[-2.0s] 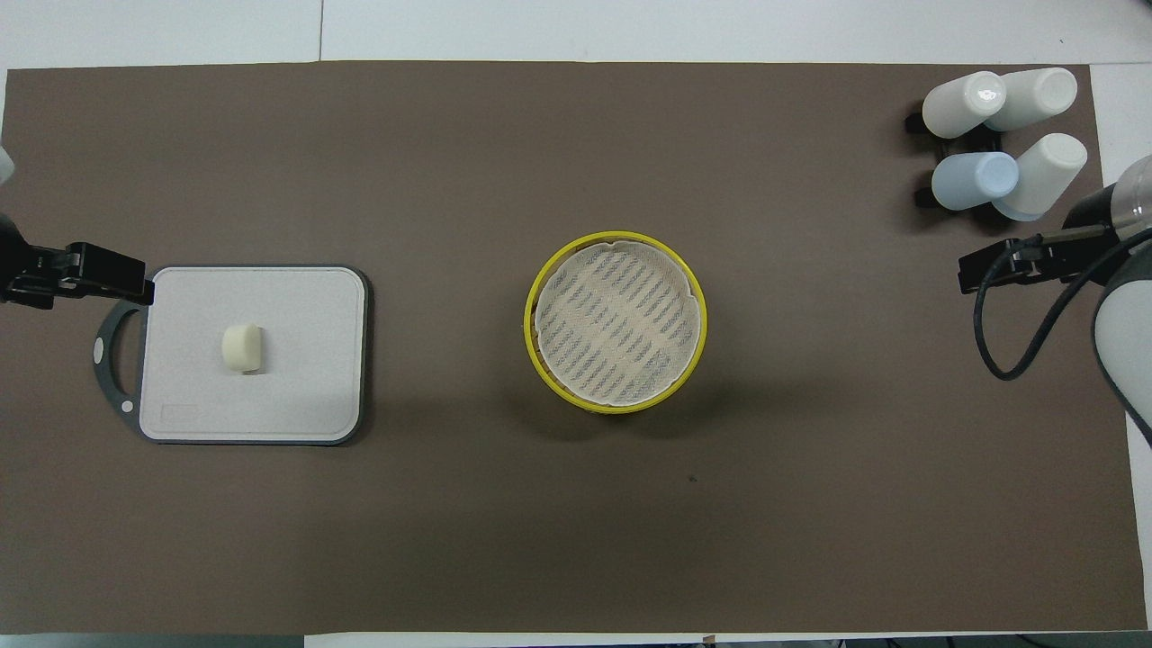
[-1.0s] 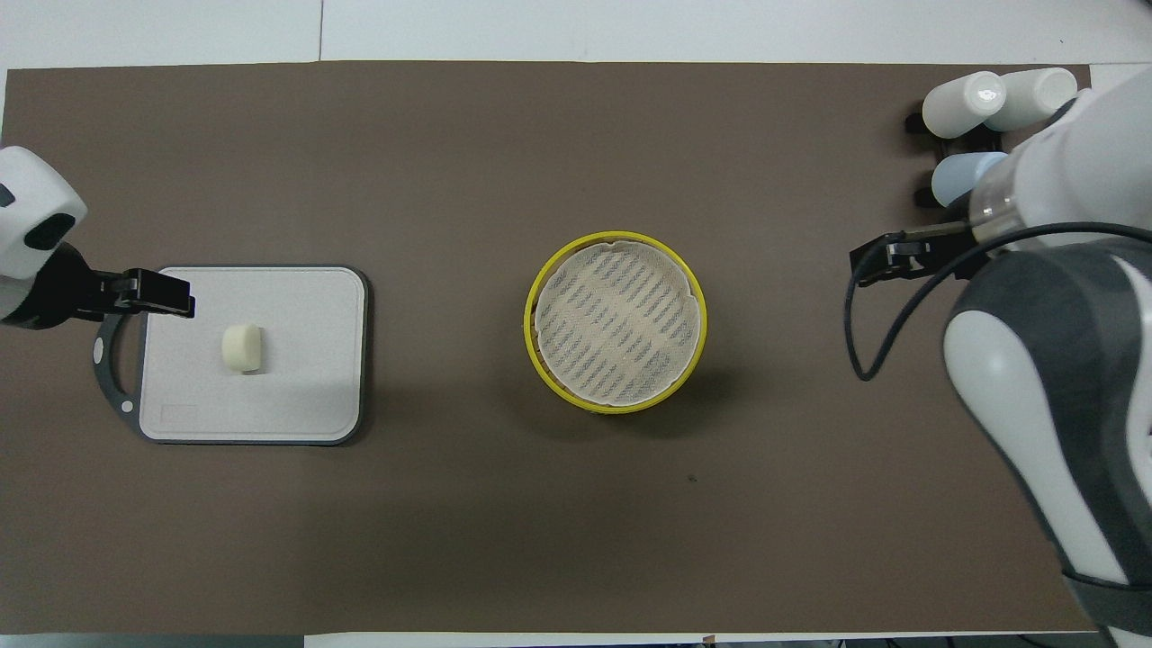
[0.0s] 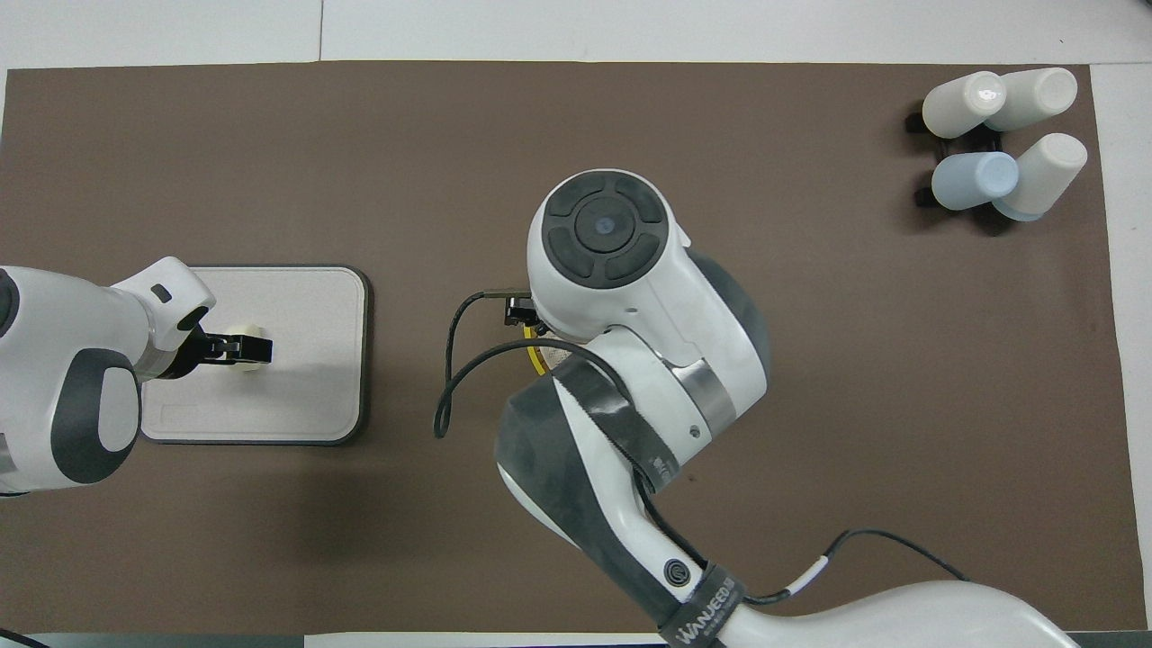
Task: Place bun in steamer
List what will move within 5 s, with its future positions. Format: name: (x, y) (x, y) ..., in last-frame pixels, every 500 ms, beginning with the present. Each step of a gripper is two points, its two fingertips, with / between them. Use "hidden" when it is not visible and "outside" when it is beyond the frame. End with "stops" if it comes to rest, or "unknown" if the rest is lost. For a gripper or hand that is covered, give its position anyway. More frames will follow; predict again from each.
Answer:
small white bun: (243, 347) (243, 347) (243, 347) (237, 343) (262, 317) (331, 283) hidden hidden hidden hidden (587, 320)
yellow-rimmed woven steamer lid: (616, 322) (616, 322) (616, 322) (645, 303) (693, 268) hidden hidden (888, 186) (895, 196) hidden hidden
robot's left gripper: (269, 350)/(204, 351) (269, 349)/(206, 351) (261, 350)/(228, 351) (251, 348)/(234, 348) (248, 310)/(228, 312) (431, 274)/(409, 279) (586, 314)/(567, 316) (599, 322)/(581, 324) (616, 319)/(567, 329) (572, 309)/(501, 329) (320, 289)/(236, 310)
robot's right gripper: (591, 338)/(517, 335) (562, 337)/(495, 334) (540, 341)/(513, 339) (541, 323)/(533, 322) (705, 220)/(697, 221) (786, 198)/(779, 199) (805, 202)/(797, 204) (810, 212)/(803, 214) (812, 213)/(805, 215) (797, 212)/(790, 213) (667, 244)/(660, 244)

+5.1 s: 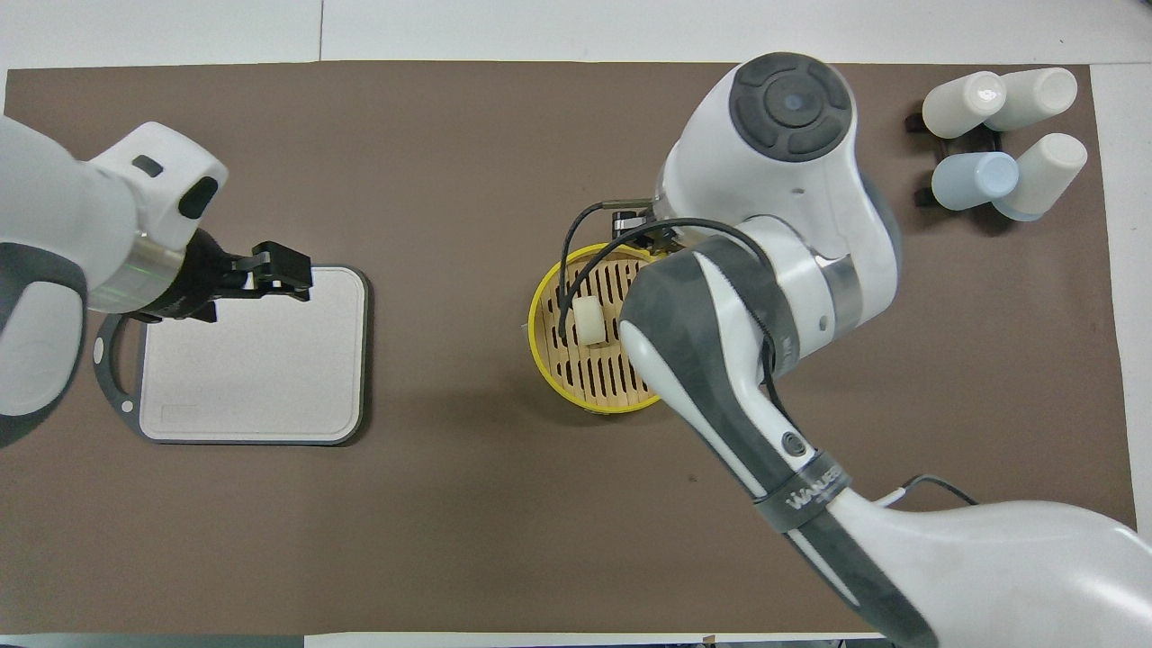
robot's left gripper: (266, 294)/(179, 312) (157, 325)/(65, 331) (160, 326)/(66, 330) (170, 306)/(77, 310) (164, 291)/(70, 295) (158, 289)/(63, 293) (153, 294)/(58, 299) stops
robot's right gripper: (631, 265)/(624, 265) (538, 315)/(531, 314) (537, 313)/(530, 313) (529, 325)/(522, 325) (537, 326)/(514, 325) (637, 273)/(562, 273) (870, 206)/(787, 221) (1019, 233)/(924, 246) (1054, 254)/(956, 264) (1087, 256)/(988, 261) (1082, 262)/(984, 267)

